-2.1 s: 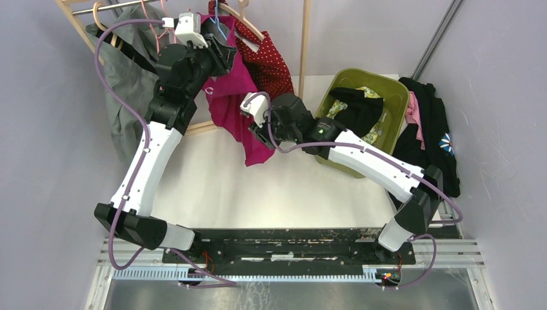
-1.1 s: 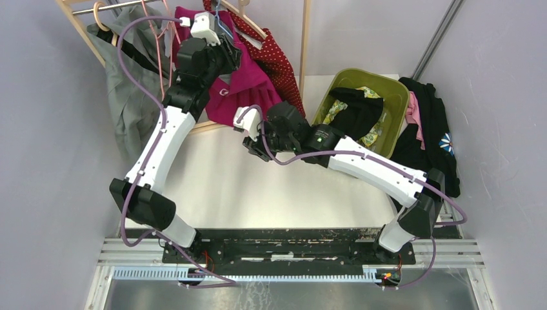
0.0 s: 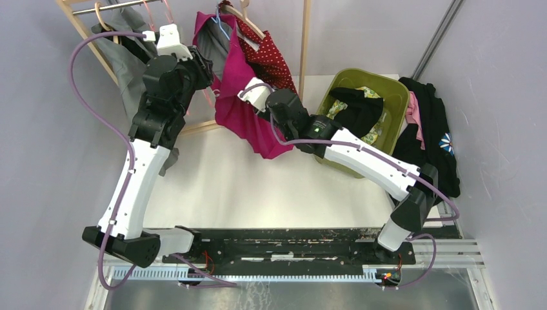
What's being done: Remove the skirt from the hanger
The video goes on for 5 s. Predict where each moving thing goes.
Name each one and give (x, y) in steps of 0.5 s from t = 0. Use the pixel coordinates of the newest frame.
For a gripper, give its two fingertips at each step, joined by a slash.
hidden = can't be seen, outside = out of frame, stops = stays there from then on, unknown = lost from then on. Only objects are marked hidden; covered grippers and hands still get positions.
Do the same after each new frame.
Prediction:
magenta pleated skirt: (239, 90) (239, 88) (242, 90) (240, 89) (238, 89) (235, 87) (231, 82) (227, 77) (218, 79) (222, 71) (218, 69)
light blue wire hanger: (218, 39) (215, 39) (217, 41) (216, 40) (216, 40) (215, 38) (214, 35) (214, 31) (212, 24) stops
red polka-dot garment: (263, 58) (258, 53) (267, 55) (266, 54) (265, 54) (264, 54) (261, 58) (258, 61) (255, 65) (252, 60) (250, 68)
robot's left gripper: (201, 63)/(211, 61) (199, 65)/(220, 62) (198, 63)/(225, 59) (198, 63)/(226, 60) (201, 63)/(228, 60) (214, 62)/(240, 59) (216, 50)/(241, 45) (218, 56)/(243, 50) (224, 49)/(224, 49) (223, 44)/(223, 44) (219, 39)/(219, 39)
robot's right gripper: (274, 108)/(281, 100) (274, 102)/(288, 84) (268, 109)/(280, 95) (284, 95)/(298, 82) (291, 94)/(303, 84) (257, 129)/(265, 118) (250, 139)/(256, 128) (246, 150)/(251, 138) (251, 150)/(257, 138) (261, 148)/(266, 137) (268, 146)/(274, 135)

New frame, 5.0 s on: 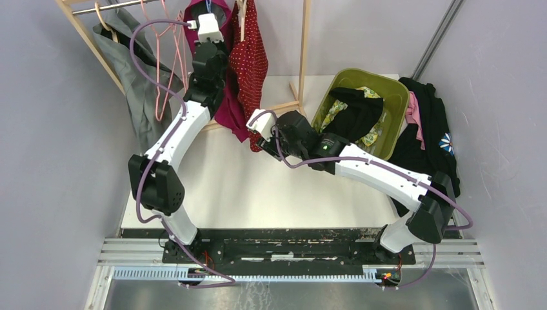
magenta pleated skirt: (217, 69) (210, 71) (213, 87) (218, 116) (208, 146) (215, 156) (259, 166) (257, 163) (258, 171) (258, 176) (262, 170)
light blue wire hanger: (209, 22) (200, 28) (205, 43) (218, 66) (211, 93) (222, 112) (243, 121) (254, 120) (258, 131) (260, 134) (266, 123)
red polka-dot garment: (250, 69) (245, 63) (250, 57) (254, 64) (247, 75) (256, 73) (260, 61) (247, 58) (253, 60) (249, 57) (247, 57)
robot's left gripper: (218, 39)/(218, 39) (210, 39)/(210, 39) (211, 53)/(211, 53) (221, 89)/(221, 89) (209, 116)/(209, 116) (216, 140)/(216, 140) (237, 147)/(237, 147) (247, 147)/(247, 147) (250, 156)/(250, 156) (250, 163)/(250, 163) (250, 155)/(250, 155)
robot's right gripper: (268, 146)/(274, 135) (271, 146)/(278, 134) (274, 145)/(281, 134) (279, 132)/(286, 119) (282, 126)/(289, 112) (286, 122)/(293, 108) (302, 114)/(313, 94) (298, 122)/(308, 96) (284, 132)/(290, 106) (265, 139)/(266, 117) (272, 135)/(272, 134)

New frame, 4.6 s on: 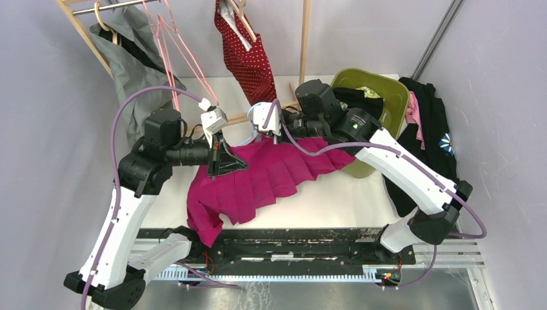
magenta pleated skirt: (258, 177) (263, 167) (273, 158) (268, 168) (264, 172) (267, 170) (267, 173) (267, 172) (267, 172) (273, 171) (279, 170)
light blue wire hanger: (260, 134) (268, 119) (278, 115) (281, 121) (279, 124) stops
robot's left gripper: (249, 164)/(249, 164) (251, 145)/(251, 145) (243, 106)/(250, 114) (266, 93)/(270, 102) (268, 103)/(270, 111) (270, 118)/(272, 125) (268, 116)/(271, 127) (266, 114)/(270, 133) (273, 117)/(276, 138) (284, 120)/(286, 134) (279, 122)/(282, 126)
robot's right gripper: (263, 135)/(263, 134) (276, 129)/(276, 128) (286, 123)/(286, 123) (289, 130)/(289, 130) (288, 133)/(288, 133) (286, 134)/(286, 134) (284, 136)/(284, 135) (284, 135)/(284, 134) (284, 135)/(284, 135) (286, 136)/(286, 136) (287, 131)/(287, 131)

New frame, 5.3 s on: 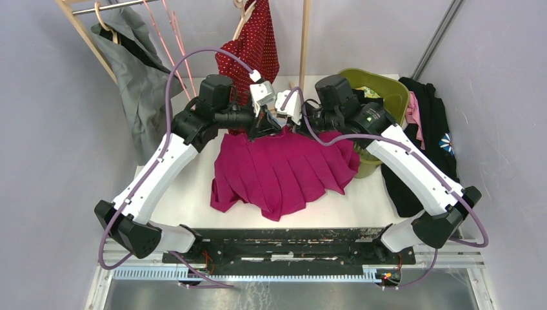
magenta pleated skirt: (282, 170) (274, 161) (256, 132) (257, 138) (258, 142) (258, 143) (263, 135) (265, 137) (269, 154) (327, 94) (364, 80)
light blue wire hanger: (278, 125) (270, 107) (261, 88) (261, 94) (262, 96) (262, 94) (264, 90) (267, 84) (272, 62) (261, 87) (255, 107)
red polka-dot garment: (250, 57) (248, 55) (250, 54) (253, 54) (249, 55) (248, 57) (250, 57) (250, 58) (251, 68) stops
robot's left gripper: (280, 128)/(280, 128) (267, 105)/(267, 105) (261, 86)/(261, 86) (259, 95)/(259, 95) (259, 96)/(259, 96) (258, 99)/(258, 99) (250, 103)/(250, 103) (248, 100)/(248, 100) (270, 52)/(270, 52) (257, 80)/(257, 80) (252, 97)/(252, 97)
robot's right gripper: (288, 130)/(288, 129) (283, 127)/(290, 104) (281, 113)/(293, 89) (273, 83)/(287, 66) (262, 93)/(281, 69) (275, 84)/(275, 84) (309, 64)/(309, 64) (310, 63)/(310, 63) (279, 103)/(279, 103) (366, 8)/(366, 8) outside

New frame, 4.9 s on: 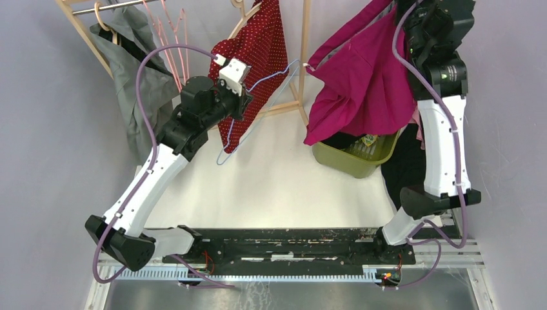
magenta pleated skirt: (363, 79) (372, 87) (375, 97) (360, 112) (366, 122) stops
light blue wire hanger: (255, 106) (253, 114) (252, 120) (253, 120) (252, 121) (250, 123) (247, 126) (219, 107) (190, 87) (191, 74) (194, 63)
robot's left gripper: (253, 97)/(253, 97) (247, 104)/(247, 104) (250, 106)/(250, 106) (252, 106)/(252, 106) (252, 107)/(252, 107) (250, 111)/(250, 111) (251, 115)/(251, 115) (224, 113)/(224, 113) (182, 78)/(182, 78) (206, 62)/(206, 62) (190, 38)/(190, 38)
robot's right gripper: outside (442, 7)/(442, 7) (449, 20)/(449, 20) (363, 74)/(363, 74) (351, 122)/(351, 122) (340, 124)/(347, 125) (350, 95)/(371, 96) (350, 64)/(371, 63) (344, 66)/(364, 66) (344, 60)/(363, 60) (345, 59)/(364, 59)

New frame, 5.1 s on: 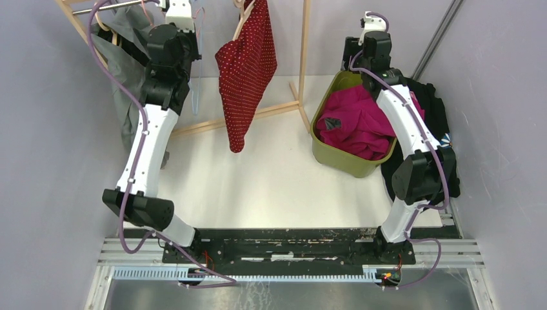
light blue wire hanger: (195, 60) (210, 50) (214, 48) (215, 51) (217, 56) (213, 43) (217, 38) (219, 35) (214, 38) (202, 31) (198, 27)
robot's left gripper: (190, 35)/(190, 35) (204, 25)/(204, 25) (209, 28)/(209, 28) (208, 35)/(208, 35) (210, 46)/(210, 46) (200, 16)/(200, 16) (208, 10)/(208, 10) (207, 9)/(207, 9) (198, 17)/(198, 17) (193, 36)/(201, 34) (193, 42)/(203, 40)
robot's right gripper: (346, 59)/(365, 59) (354, 57)/(372, 59) (357, 58)/(374, 60) (358, 58)/(375, 60) (357, 59)/(373, 62) (357, 59)/(373, 62) (363, 58)/(380, 62) stops

